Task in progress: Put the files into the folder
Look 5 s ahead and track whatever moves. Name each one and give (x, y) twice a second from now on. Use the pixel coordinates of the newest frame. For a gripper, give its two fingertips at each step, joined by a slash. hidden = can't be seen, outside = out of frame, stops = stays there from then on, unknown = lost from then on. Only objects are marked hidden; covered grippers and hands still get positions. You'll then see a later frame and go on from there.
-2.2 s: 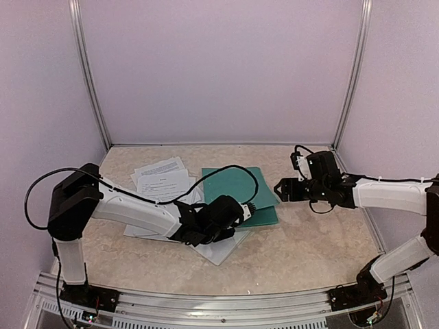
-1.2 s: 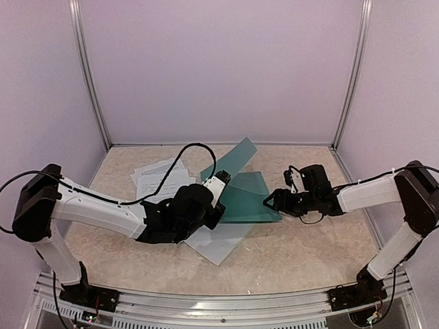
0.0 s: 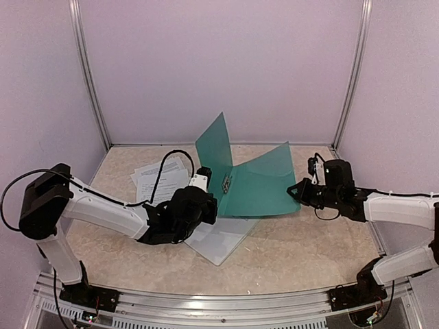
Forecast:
green folder: (244, 178) (253, 184) (264, 185) (278, 188) (279, 191) (280, 194) (279, 195) (266, 211) (256, 225) (254, 230) (255, 232)
robot's left gripper: (210, 195)/(211, 195) (199, 193)/(209, 195) (192, 197)/(211, 202) (182, 191)/(209, 198) (186, 186)/(214, 194) (200, 189)/(225, 202) (222, 166)/(241, 188) (240, 135)/(251, 166) (259, 153)/(259, 183) (258, 150)/(254, 177) (256, 167)/(254, 176)
robot's right gripper: (289, 190)/(290, 190) (301, 188)/(302, 188) (315, 182)/(315, 182) (326, 176)/(327, 176) (323, 174)/(323, 174) (321, 166)/(322, 166) (320, 157)/(321, 157) (301, 173)/(301, 173) (294, 180)/(294, 180) (292, 186)/(292, 186) (293, 188)/(294, 188)

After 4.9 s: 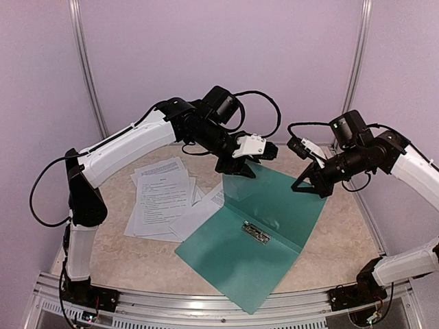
green folder: (255, 232) (256, 232) (255, 222) (263, 220) (271, 218) (266, 213) (267, 219) stops
robot's left gripper: (257, 164)/(254, 177) (252, 173)/(252, 173) (251, 166)/(251, 166) (250, 140)/(250, 140) (234, 167)/(234, 167) (214, 182)/(214, 182) (207, 213)/(209, 213) (190, 221)/(204, 216) (181, 207)/(205, 200) (167, 193)/(189, 185) (130, 196)/(149, 184)
robot's right gripper: (293, 188)/(293, 188) (294, 188)/(295, 185) (296, 171)/(308, 160) (314, 140)/(334, 134) (308, 143)/(327, 138) (303, 150)/(321, 145) (295, 156)/(314, 150) (290, 166)/(308, 160) (270, 196)/(288, 188) (244, 205)/(259, 196) (190, 188)/(204, 180)

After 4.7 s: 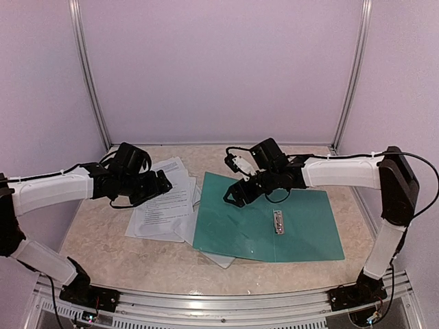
robot's left gripper: (150, 196)/(171, 185) (122, 198)/(140, 185) (126, 202)/(143, 188) (129, 195)/(145, 183) (132, 199)/(146, 187) (132, 200)/(146, 190) (139, 199)/(148, 191) (138, 201)/(144, 196) (133, 202)/(141, 196) (143, 200)/(148, 195) (142, 208)/(145, 204)
robot's right gripper: (224, 200)/(238, 190) (177, 190)/(190, 184) (178, 199)/(191, 196) (186, 196)/(198, 196) stops

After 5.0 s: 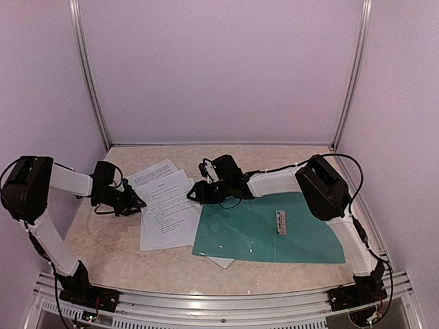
printed white paper sheets: (169, 208) (169, 209) (169, 208) (171, 210) (176, 195) (181, 180) (186, 168) (198, 187) (209, 206) (218, 221) (216, 222)
robot's left gripper: (142, 208)/(145, 205) (144, 208)/(146, 205) (147, 204)/(149, 201) (151, 207)/(154, 204) (147, 192)/(147, 192) (148, 157)/(148, 157) (179, 160)/(179, 160) (196, 203)/(196, 203) (199, 209)/(200, 208) stops
robot's right gripper: (188, 197)/(197, 199) (187, 197)/(196, 199) (187, 197)/(196, 199) (187, 197)/(196, 199) (184, 197)/(197, 198) (190, 189)/(205, 186) (242, 164)/(260, 164) (249, 202)/(266, 201) (240, 220)/(256, 217) (235, 227)/(251, 224) (233, 231)/(249, 228)

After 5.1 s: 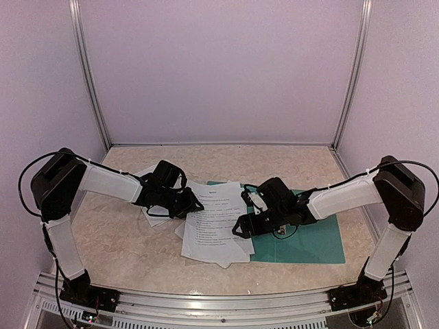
robot's left gripper: (197, 211)/(203, 208) (196, 212)/(202, 209) (195, 213)/(201, 210) (195, 214)/(201, 210) (194, 213)/(201, 210) (194, 213)/(200, 209) (194, 213)/(200, 209) (194, 213)/(200, 210) (196, 209)/(196, 209) (199, 191)/(199, 191) (204, 197)/(204, 197)
robot's right gripper: (233, 232)/(249, 229) (234, 234)/(250, 231) (233, 239)/(250, 235) (233, 243)/(250, 238) (232, 247)/(250, 242) (232, 250)/(250, 244) (231, 255)/(250, 250) (230, 258)/(249, 252) (242, 232)/(262, 228) (245, 213)/(264, 213) (240, 213)/(256, 214)

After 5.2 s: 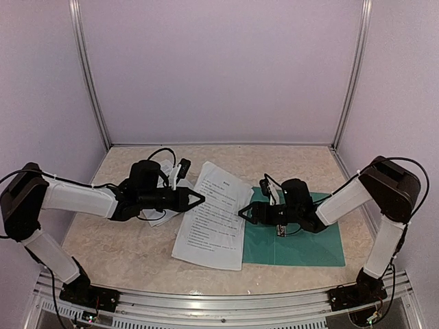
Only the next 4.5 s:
printed white paper sheets: (214, 217) (217, 215) (220, 212) (228, 209) (262, 203) (278, 203) (279, 207) (284, 204) stops
robot's left gripper: (204, 199)/(204, 199) (205, 199)/(205, 199) (206, 202)/(206, 202) (208, 191)/(215, 191) (201, 191)/(215, 190) (217, 206)/(227, 212) (251, 230)/(252, 249) (247, 241)/(245, 261) (252, 240)/(248, 260) (251, 244)/(248, 262)
robot's right gripper: (240, 213)/(254, 215) (239, 211)/(247, 213) (241, 216)/(242, 217) (252, 197)/(252, 197) (295, 182)/(295, 182) (295, 187)/(296, 187) (295, 193)/(295, 193) (304, 190)/(304, 190) stops

